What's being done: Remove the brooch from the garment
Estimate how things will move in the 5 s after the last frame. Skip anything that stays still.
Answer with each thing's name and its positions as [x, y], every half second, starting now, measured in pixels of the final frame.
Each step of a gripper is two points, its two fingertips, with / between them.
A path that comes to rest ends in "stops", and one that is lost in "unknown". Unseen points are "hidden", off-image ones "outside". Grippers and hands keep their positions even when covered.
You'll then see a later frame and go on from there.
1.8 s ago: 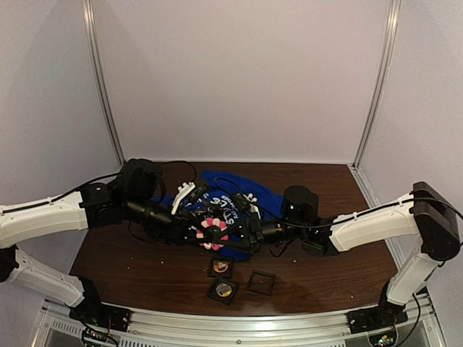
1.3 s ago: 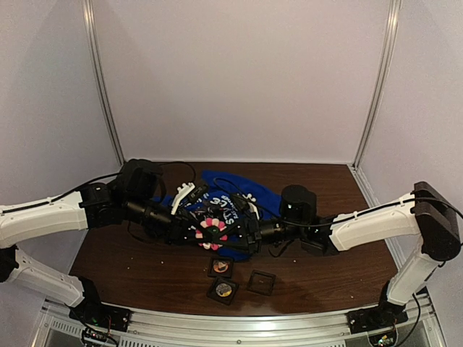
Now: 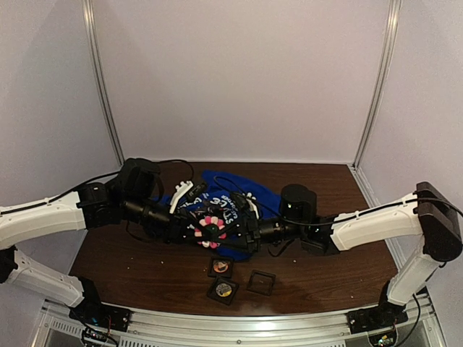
right gripper: [213, 236]/[213, 239] [211, 236]/[211, 240] [208, 241]/[208, 246] [211, 236]/[211, 240] [216, 225]/[216, 229] [229, 201]/[230, 205] [222, 228]/[222, 232] [211, 251]/[211, 256] [206, 248]/[206, 252] [201, 241]/[201, 245] [198, 231]/[199, 234]

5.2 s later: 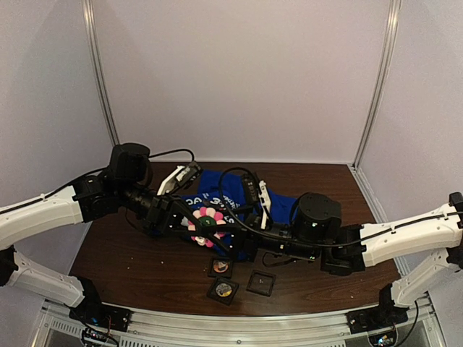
pink and white flower brooch: [207, 226] [207, 226] [207, 225] [207, 223] [207, 222] [207, 221] [204, 220] [202, 220] [200, 220] [198, 223] [200, 219]
right gripper: [199, 229]/[200, 233] [200, 227]/[200, 231] [200, 225]/[201, 228] [200, 223]/[201, 227] [201, 222]/[201, 225] [202, 220]/[203, 223] [201, 219]/[202, 222] [199, 218]/[200, 221] [198, 220]/[199, 223] [198, 221]/[198, 225] [201, 218]/[201, 221]

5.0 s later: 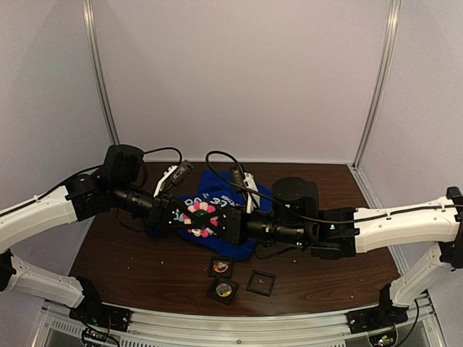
right gripper: [202, 218]/[202, 220] [210, 221]/[210, 224] [220, 225]/[220, 229] [215, 234]/[215, 238] [206, 245]/[206, 249] [201, 243]/[202, 247] [200, 232]/[201, 236] [199, 224]/[200, 227] [200, 220]/[201, 224] stops

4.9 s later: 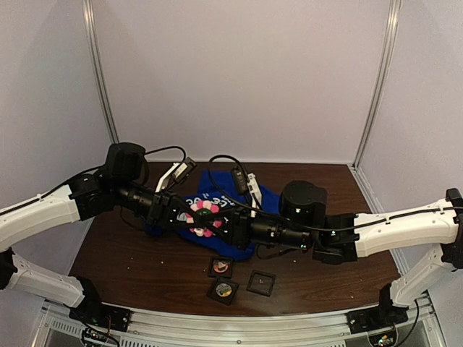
right gripper: [201, 218]/[202, 220] [201, 218]/[202, 220] [202, 217]/[202, 220] [202, 217]/[203, 220] [203, 216]/[204, 219] [205, 216]/[205, 219] [206, 215]/[207, 218] [210, 216]/[211, 219] [221, 215]/[221, 219] [220, 223]/[220, 226] [217, 225]/[217, 228]

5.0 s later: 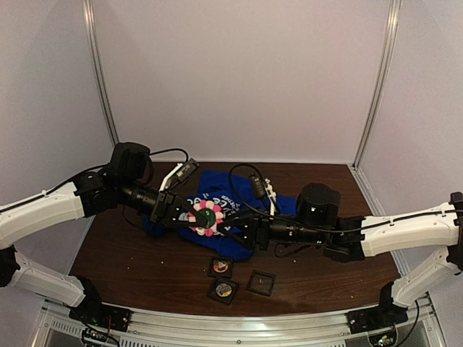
pink and white flower brooch: [205, 218] [206, 220] [207, 220] [208, 218] [211, 214] [215, 206] [217, 201] [217, 201] stops
left gripper: [205, 223]/[205, 226] [206, 224]/[205, 227] [206, 225]/[205, 228] [204, 220]/[204, 226] [201, 213]/[201, 223] [201, 212]/[203, 224] [208, 217]/[210, 227] [214, 218]/[215, 225] [216, 214]/[217, 219] [219, 210]/[219, 214] [220, 209]/[220, 212]
right gripper: [217, 225]/[217, 228] [211, 223]/[211, 226] [209, 221]/[209, 224] [211, 217]/[211, 221] [214, 212]/[214, 216] [218, 205]/[218, 208] stops

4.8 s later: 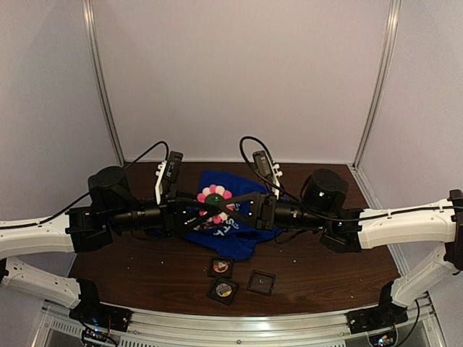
left gripper: [220, 208]/[220, 211] [220, 210]/[220, 213] [219, 212]/[219, 215] [216, 218]/[216, 222] [218, 224]/[218, 229] [221, 219]/[221, 224] [221, 215]/[221, 220] [222, 216]/[222, 221] [224, 214]/[224, 218] [224, 209]/[224, 213] [224, 207]/[224, 210]

